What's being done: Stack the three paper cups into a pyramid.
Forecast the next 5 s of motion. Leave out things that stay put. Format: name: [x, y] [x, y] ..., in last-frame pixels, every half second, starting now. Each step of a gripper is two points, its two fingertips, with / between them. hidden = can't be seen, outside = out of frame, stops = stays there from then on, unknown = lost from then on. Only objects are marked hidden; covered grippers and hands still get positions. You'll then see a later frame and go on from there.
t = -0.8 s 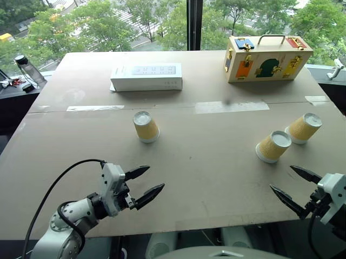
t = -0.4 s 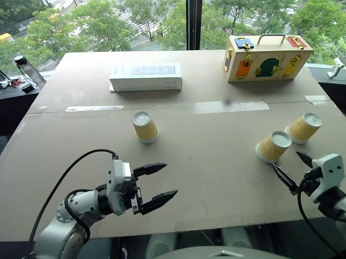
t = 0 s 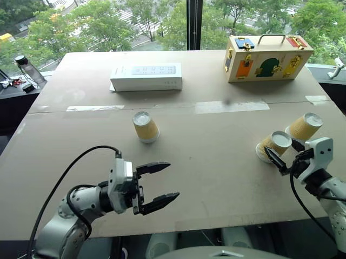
yellow paper cup: [273, 147] [271, 141] [235, 139] [210, 134] [209, 138] stops
yellow paper cup: [145, 127] [145, 127] [145, 127] [145, 127] [145, 127] [145, 127] [145, 127] [145, 127] [146, 128] [170, 136] [186, 140]
left gripper: [171, 164]/[180, 193] [170, 153]/[182, 181] [169, 156]/[179, 184] [164, 162]/[176, 191] [159, 143]/[177, 167] [132, 122]/[151, 130] [115, 137]/[134, 143] [125, 125]/[140, 135] [138, 119]/[153, 126] [164, 125]/[176, 136] [181, 128]/[191, 141]
right gripper: [264, 146]/[287, 138] [261, 138]/[281, 133] [226, 141]/[244, 130] [201, 138]/[217, 123] [200, 144]/[216, 124] [216, 151]/[229, 126] [225, 175]/[235, 140] [225, 178]/[237, 142] [227, 175]/[241, 141] [230, 177]/[248, 144] [234, 177]/[254, 146]

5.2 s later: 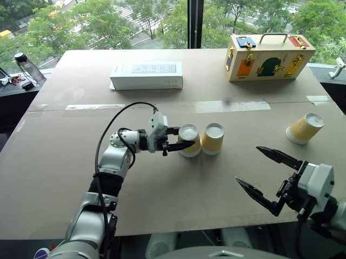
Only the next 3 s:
yellow paper cup: [303, 128] [303, 128] [303, 128] [303, 128] [257, 99] [204, 120] [202, 121]
left gripper: [185, 128]/[195, 142] [176, 126]/[183, 146] [184, 128]/[190, 154] [194, 124]/[200, 155] [162, 120]/[174, 140] [135, 153]/[140, 175] [118, 154]/[123, 178]
right gripper: [235, 178]/[256, 147] [255, 146]/[283, 126] [278, 129]/[300, 119] [299, 118]/[314, 114] [253, 93]/[270, 80] [196, 118]/[208, 99] [194, 121]/[204, 100]

